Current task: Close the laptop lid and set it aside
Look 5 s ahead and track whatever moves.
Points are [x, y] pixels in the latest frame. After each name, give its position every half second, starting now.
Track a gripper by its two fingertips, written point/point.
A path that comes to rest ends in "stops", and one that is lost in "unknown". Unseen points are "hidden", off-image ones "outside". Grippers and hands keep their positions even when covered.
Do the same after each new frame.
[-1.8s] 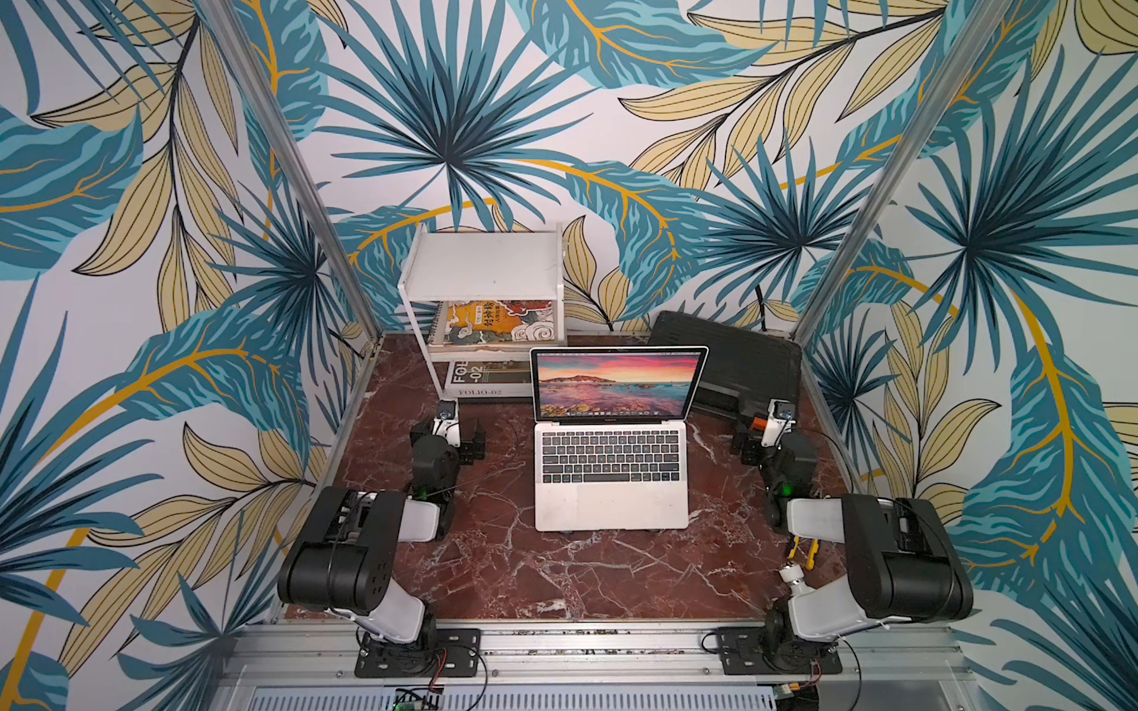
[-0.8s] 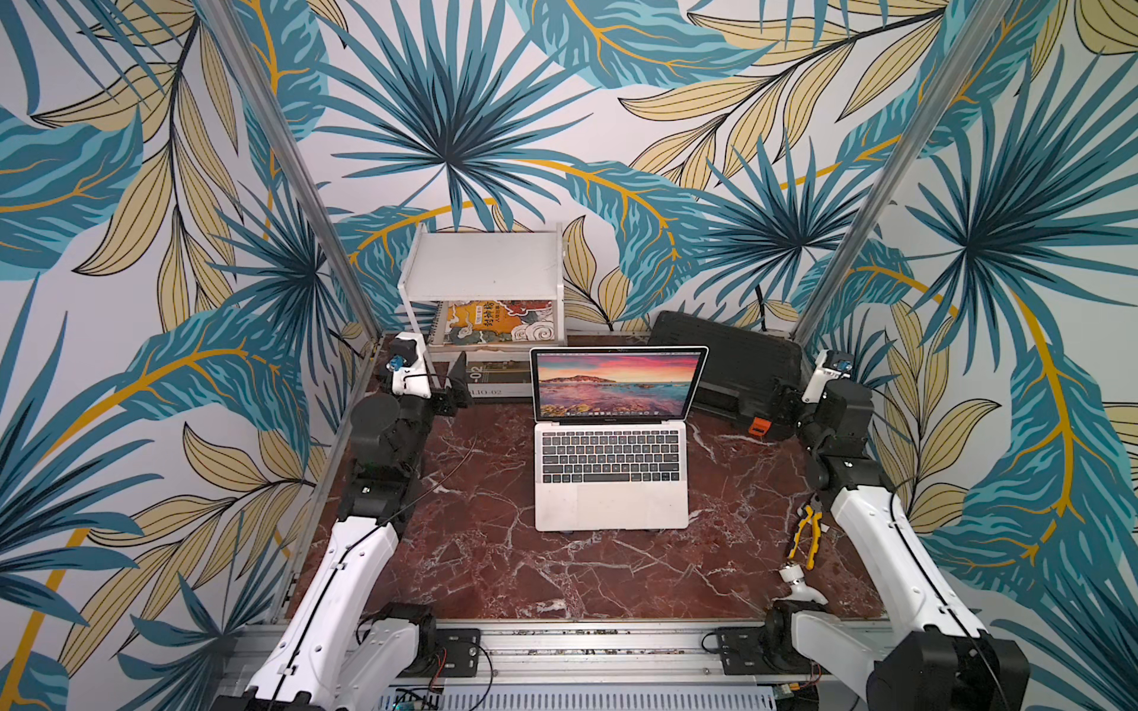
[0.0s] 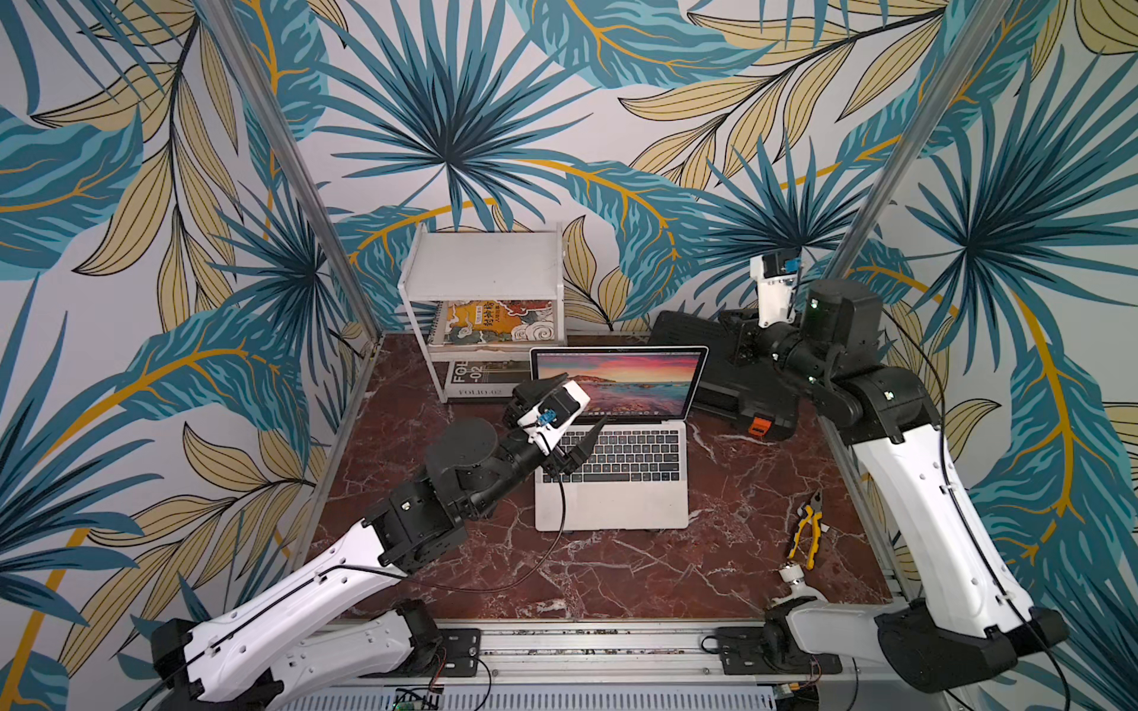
silver laptop: [613, 437] [613, 437] [613, 437] [613, 437] [613, 440] [613, 445] [613, 451] [613, 460] [613, 466] stops
robot's left gripper: [566, 376]/[604, 417] [618, 437]/[640, 472] [629, 481]/[645, 506] [634, 496]/[644, 510] [635, 509]/[643, 521] [634, 510]/[642, 522] [632, 510]/[641, 521] [632, 510]/[641, 521] [631, 514]/[642, 528] [645, 533]/[655, 561] [569, 446]/[602, 486]
robot's right gripper: [720, 316]/[721, 315] [656, 293]/[657, 293] [647, 310]/[648, 310] [638, 322]/[639, 322] [630, 333]/[631, 333] [622, 349]/[623, 349] [621, 360]/[622, 359] [619, 378]/[620, 377] [619, 400]/[620, 399] [622, 398]/[623, 398] [610, 420]/[611, 419]

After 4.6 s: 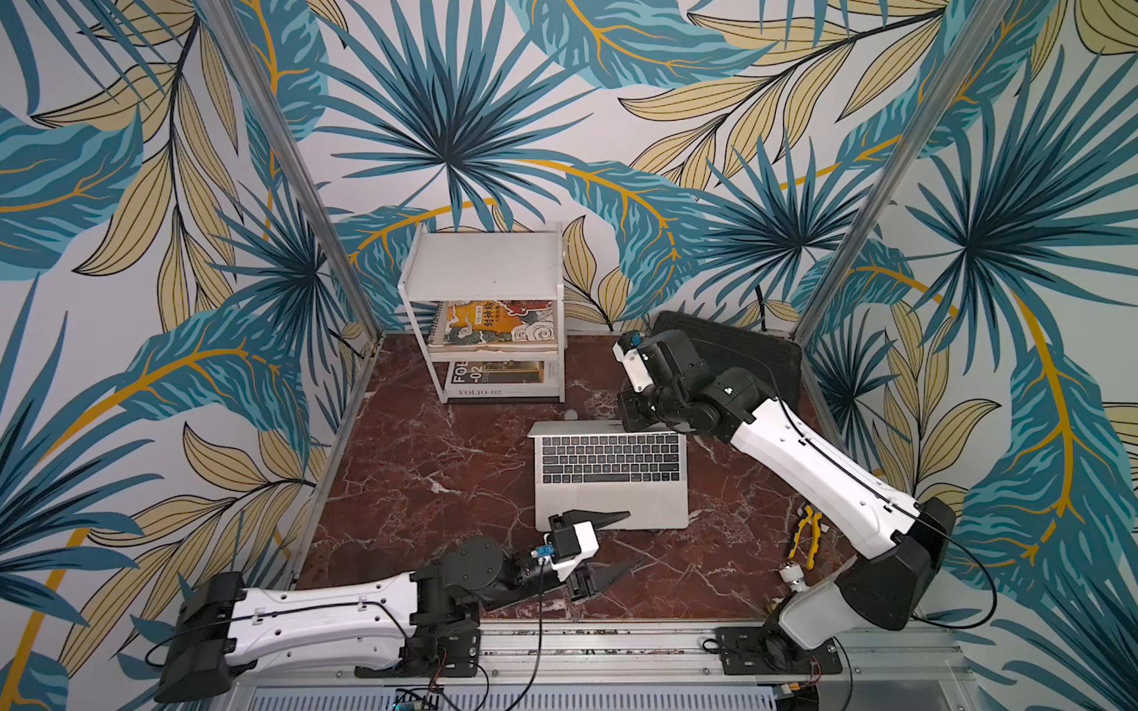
robot's left gripper: [630, 515]/[645, 555] [569, 436]/[604, 471] [560, 446]/[590, 467] [572, 457]/[587, 467] [580, 459]/[592, 467] [574, 471]/[586, 478] [577, 475]/[589, 481] [577, 480]/[589, 486] [572, 476]/[590, 486] [495, 420]/[528, 430] [491, 436]/[521, 437]
robot's right gripper: [620, 404]/[621, 404] [609, 424]/[610, 423] [615, 439]/[616, 439] [616, 447]/[617, 447] [615, 457]/[616, 457] [615, 467]/[616, 467] [617, 475]/[618, 474] [615, 479]/[615, 479] [617, 478]/[618, 477] [696, 434]/[718, 433] [703, 442]/[729, 453]

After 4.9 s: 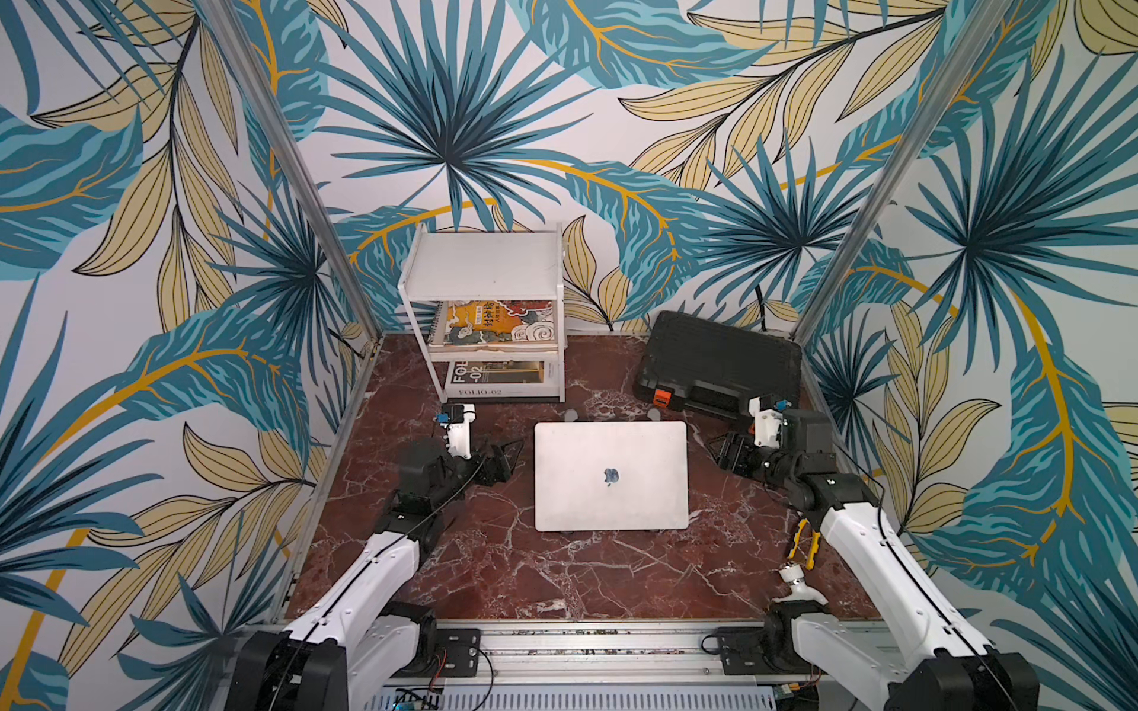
robot's left gripper: [491, 437]/[522, 440] [500, 448]/[521, 445] [511, 452]/[526, 450] [525, 448]/[540, 450] [532, 451]/[546, 452] [536, 453]/[546, 453] stops
robot's right gripper: [705, 443]/[728, 451] [699, 435]/[721, 449] [688, 424]/[700, 435] [682, 424]/[690, 431] [677, 424]/[683, 429] stops

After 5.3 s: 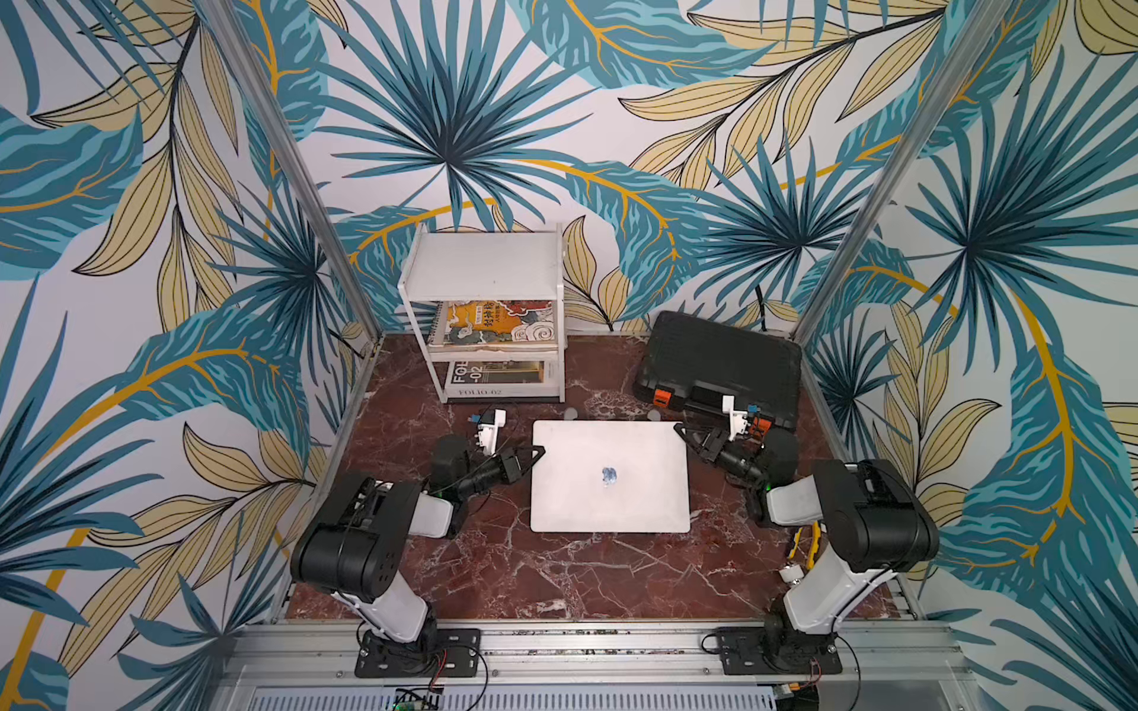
silver laptop: [610, 476] [608, 479] [607, 479] [607, 477] [609, 476] [611, 475] [610, 473] [610, 474] [610, 473] [612, 462] [612, 433]
robot's left gripper: [540, 451]/[544, 451] [535, 446]/[540, 445] [534, 452]/[539, 452] [537, 448]/[541, 447] [540, 441]/[545, 442] [543, 447]/[547, 448] [541, 447]/[544, 448] [541, 447]/[544, 447] [538, 446]/[542, 446] [538, 442]/[542, 442] [529, 404]/[534, 403]
robot's right gripper: [675, 427]/[677, 429] [679, 425]/[680, 427] [675, 431]/[677, 433] [672, 426]/[674, 428] [672, 426]/[679, 432] [676, 455]/[690, 462] [681, 460]/[696, 470] [675, 457]/[680, 463] [677, 453]/[679, 454] [681, 452]/[682, 453] [691, 412]/[692, 414]

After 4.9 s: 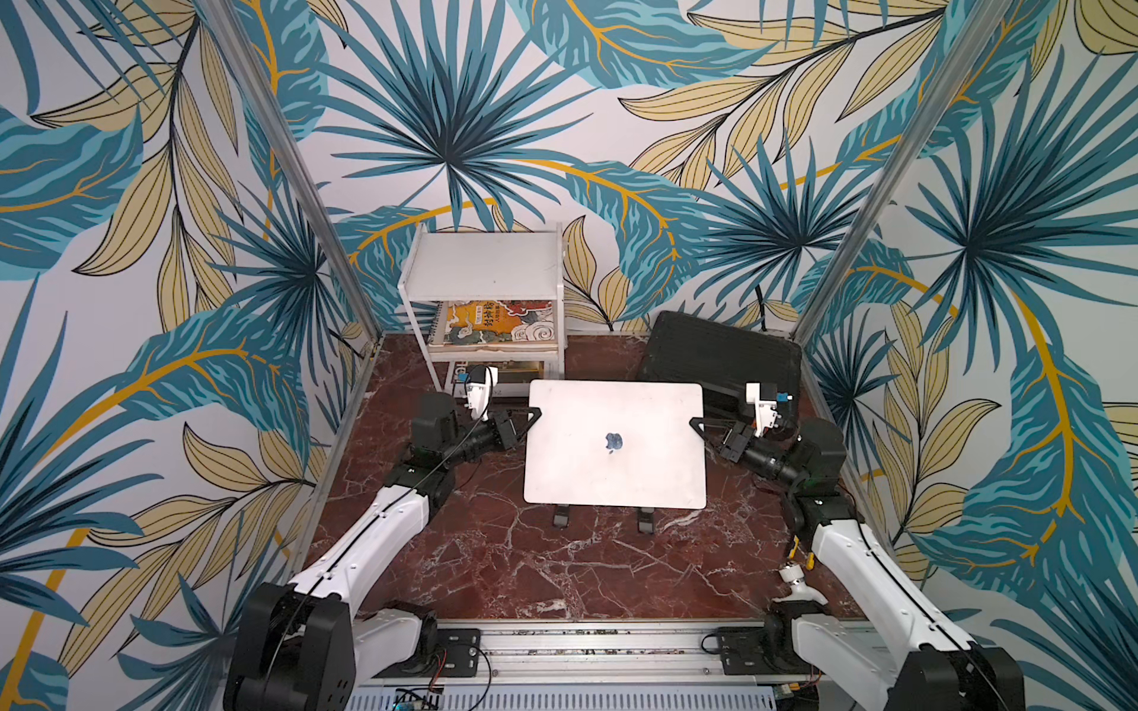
silver laptop: [615, 444] [599, 377] [582, 294] [563, 260] [559, 250] [548, 248] [544, 252] [542, 261] stops
robot's left gripper: [533, 412]/[538, 411] [506, 354]/[513, 351] [486, 266]/[494, 263] [479, 243]/[485, 238] [481, 230]/[487, 225] [478, 238]/[493, 229] [463, 232]/[486, 222] [417, 212]/[447, 203] [447, 203]/[507, 244] [549, 297]/[578, 350] [554, 276]/[573, 322]
robot's right gripper: [692, 421]/[693, 423] [675, 349]/[677, 352] [662, 254]/[663, 258] [632, 232]/[634, 237] [634, 219]/[636, 224] [624, 214]/[625, 218] [619, 219]/[621, 223] [617, 228]/[618, 232] [622, 225]/[623, 230] stops

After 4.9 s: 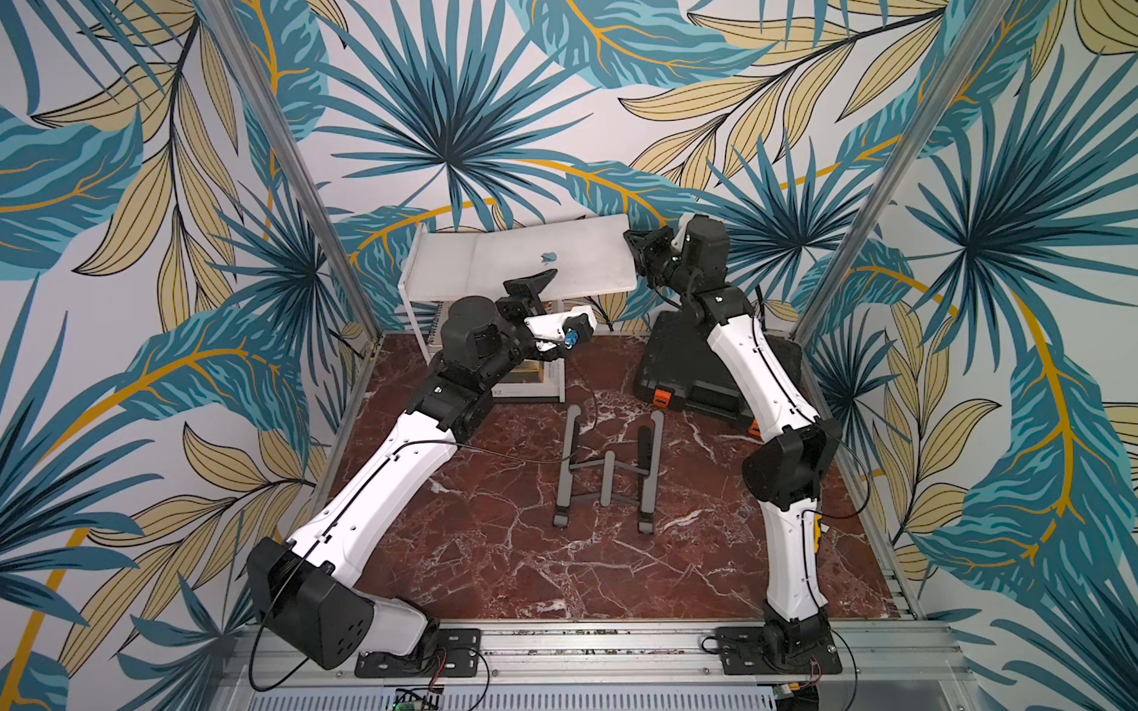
silver laptop: [549, 261] [548, 261] [547, 261] [546, 261] [546, 258] [527, 252] [517, 249] [505, 246] [501, 247] [492, 247] [491, 249]
robot's left gripper: [554, 271]/[574, 319] [541, 283]/[555, 317] [534, 276]/[546, 304] [529, 276]/[538, 296] [529, 277]/[533, 286] [513, 269]/[517, 277] [500, 268]/[504, 276] [489, 265]/[493, 273] [485, 265]/[488, 272] [474, 264]/[478, 271] [467, 258]/[473, 269]
robot's right gripper: [627, 232]/[628, 238] [626, 233]/[627, 238] [624, 234]/[625, 239] [624, 235]/[624, 240] [623, 235]/[624, 240] [615, 223]/[617, 245] [608, 208]/[609, 231] [596, 221]/[599, 244] [589, 242]/[594, 263] stops

